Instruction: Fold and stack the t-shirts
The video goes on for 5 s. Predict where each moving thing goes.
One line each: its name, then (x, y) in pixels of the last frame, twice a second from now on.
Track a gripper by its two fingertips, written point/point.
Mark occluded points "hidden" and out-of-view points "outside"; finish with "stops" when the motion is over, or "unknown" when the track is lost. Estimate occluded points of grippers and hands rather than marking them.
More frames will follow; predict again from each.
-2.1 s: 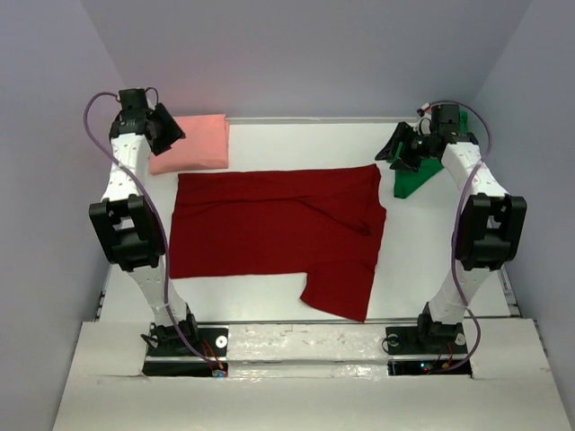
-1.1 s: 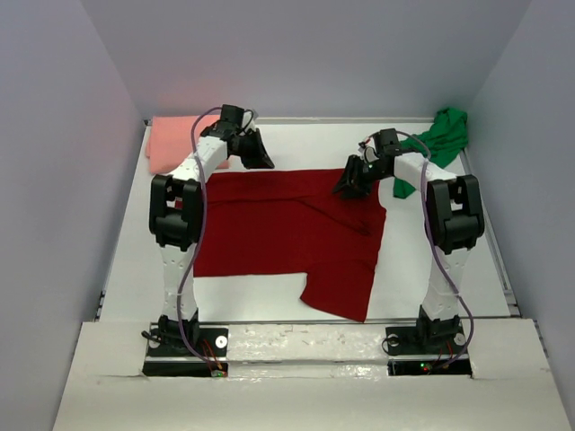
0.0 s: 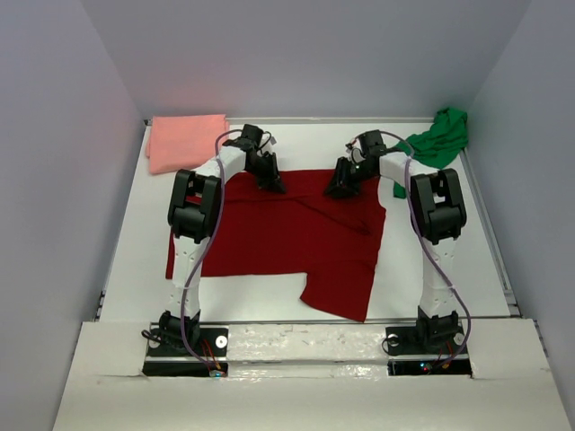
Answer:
robot's left gripper: (286, 191)/(286, 191) (286, 191)/(286, 191) (287, 190)/(287, 190) (287, 190)/(287, 190) (255, 172)/(255, 172) (210, 216)/(218, 210) (187, 249)/(202, 235) (189, 261)/(204, 247) (188, 252)/(202, 238) (196, 170)/(196, 170) (209, 175)/(209, 175)
robot's right gripper: (324, 194)/(329, 197) (322, 204)/(322, 204) (314, 215)/(319, 219) (302, 223)/(318, 235) (335, 201)/(349, 206) (358, 247)/(358, 247) (357, 260)/(383, 270) (365, 275)/(393, 284) (356, 250)/(381, 259) (351, 201)/(351, 201) (344, 194)/(344, 194)

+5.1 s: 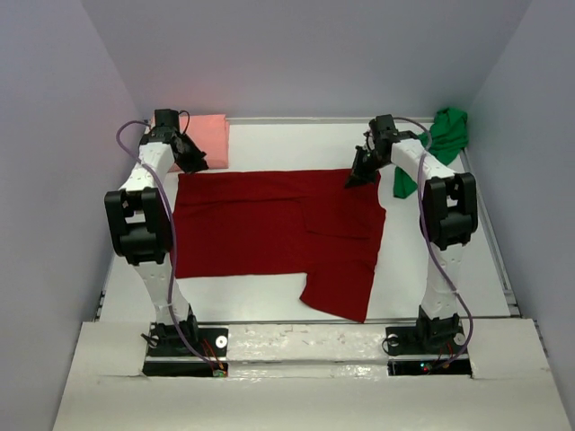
dark red t-shirt: (286, 231) (286, 231) (286, 231) (286, 231) (288, 228) (292, 224) (301, 217) (305, 214) stops
robot's left gripper: (207, 167)/(207, 167) (209, 173)/(209, 173) (210, 178)/(210, 178) (210, 178)/(210, 178) (211, 180)/(211, 180) (219, 171)/(219, 171) (235, 163)/(235, 163) (235, 163)/(235, 163) (229, 164)/(229, 164) (218, 116)/(219, 115) (215, 217)/(229, 207)
robot's right gripper: (345, 187)/(345, 187) (344, 185)/(344, 185) (346, 181)/(346, 181) (347, 181)/(347, 181) (352, 180)/(352, 180) (363, 170)/(363, 170) (373, 164)/(373, 164) (385, 161)/(385, 161) (381, 160)/(381, 160) (379, 153)/(379, 153) (372, 213)/(391, 227)

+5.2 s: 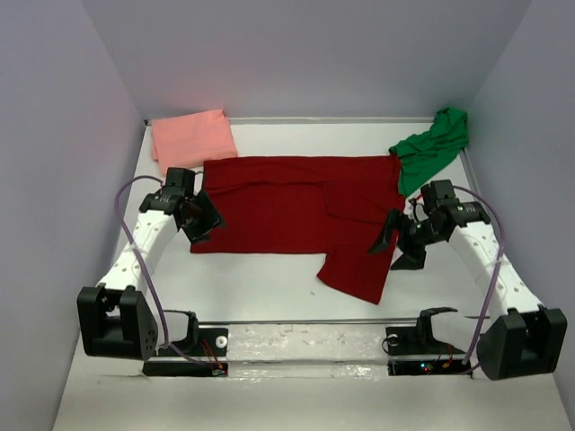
robot's left gripper: (210, 238)/(225, 228) (202, 259)/(217, 250) (198, 258)/(212, 248) (187, 251)/(202, 240) (182, 251)/(196, 240) (177, 252)/(192, 240) (185, 255)/(196, 245) (191, 253)/(196, 248) (199, 247)/(199, 247) (191, 234)/(191, 234) (190, 233)/(190, 233)
robot's right gripper: (369, 253)/(390, 267) (378, 282)/(400, 297) (373, 294)/(391, 309) (368, 289)/(382, 302) (368, 297)/(370, 299) (370, 299)/(370, 299) (371, 299)/(371, 299) (371, 298)/(371, 298) (372, 289)/(372, 289) (381, 252)/(381, 252) (380, 227)/(380, 227)

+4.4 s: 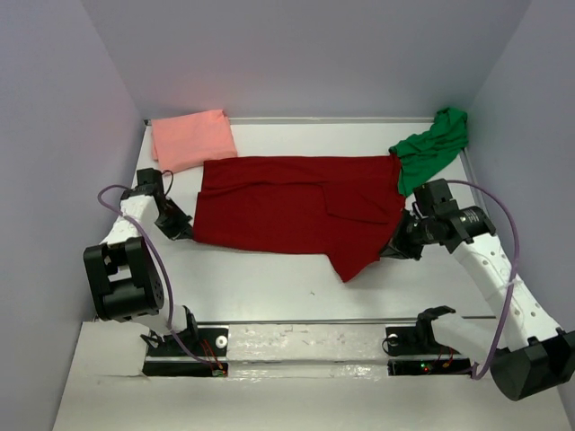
dark red t-shirt: (303, 207) (302, 205) (301, 210) (302, 219) (302, 220) (300, 216) (300, 210) (300, 202) stops
robot's left gripper: (192, 236)/(192, 236) (191, 235)/(191, 235) (194, 244)/(194, 244) (196, 258)/(196, 258) (197, 259)/(197, 259) (192, 244)/(192, 244) (187, 236)/(187, 236) (185, 228)/(185, 228) (185, 225)/(185, 225) (184, 212)/(184, 212) (190, 201)/(190, 201)
robot's right gripper: (379, 254)/(379, 254) (380, 230)/(380, 230) (384, 251)/(384, 251) (388, 267)/(388, 267) (388, 263)/(388, 263) (385, 237)/(385, 237) (391, 216)/(391, 216) (401, 193)/(401, 193) (403, 181)/(403, 181) (403, 176)/(403, 176) (401, 170)/(401, 170)

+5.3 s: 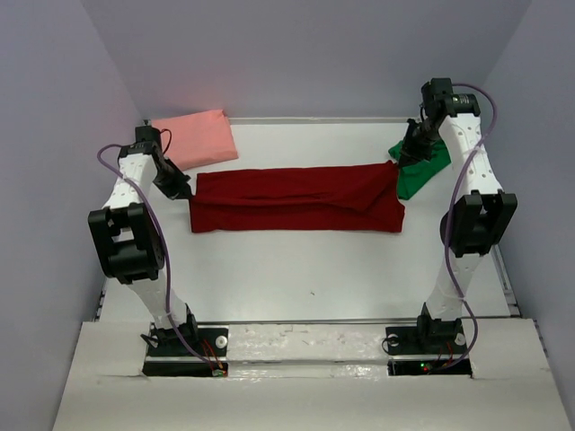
robot's left gripper: (191, 197)/(191, 197) (193, 196)/(193, 196) (196, 192)/(196, 192) (199, 190)/(199, 190) (200, 191)/(200, 191) (198, 193)/(198, 193) (189, 198)/(200, 187) (186, 196)/(199, 183) (221, 167)/(221, 167) (283, 178)/(283, 178) (294, 193)/(294, 193)
robot's right gripper: (399, 166)/(399, 166) (398, 164)/(398, 164) (394, 164)/(394, 164) (390, 164)/(390, 164) (393, 164)/(393, 164) (396, 164)/(396, 164) (389, 167)/(400, 171) (390, 159)/(406, 166) (376, 175)/(390, 184) (356, 186)/(368, 196) (349, 189)/(360, 198)

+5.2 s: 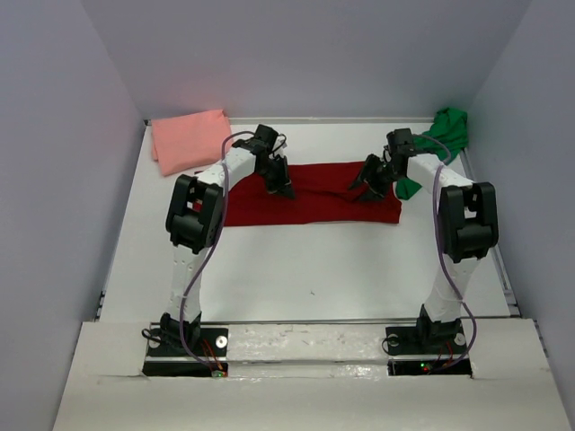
robot's left gripper: (296, 198)/(296, 198) (299, 204)/(299, 204) (298, 208)/(298, 208) (297, 211)/(297, 211) (296, 213)/(296, 213) (296, 214)/(296, 214) (294, 217)/(294, 217) (288, 191)/(288, 191) (284, 190)/(284, 190) (280, 213)/(280, 213) (280, 213)/(280, 213)
robot's right gripper: (348, 190)/(359, 199) (348, 199)/(354, 204) (349, 197)/(349, 197) (344, 174)/(344, 174) (318, 168)/(324, 174) (317, 167)/(325, 173) (341, 171)/(350, 176) (351, 158)/(354, 160) (339, 211)/(339, 211) (334, 213)/(334, 213) (345, 218)/(345, 218)

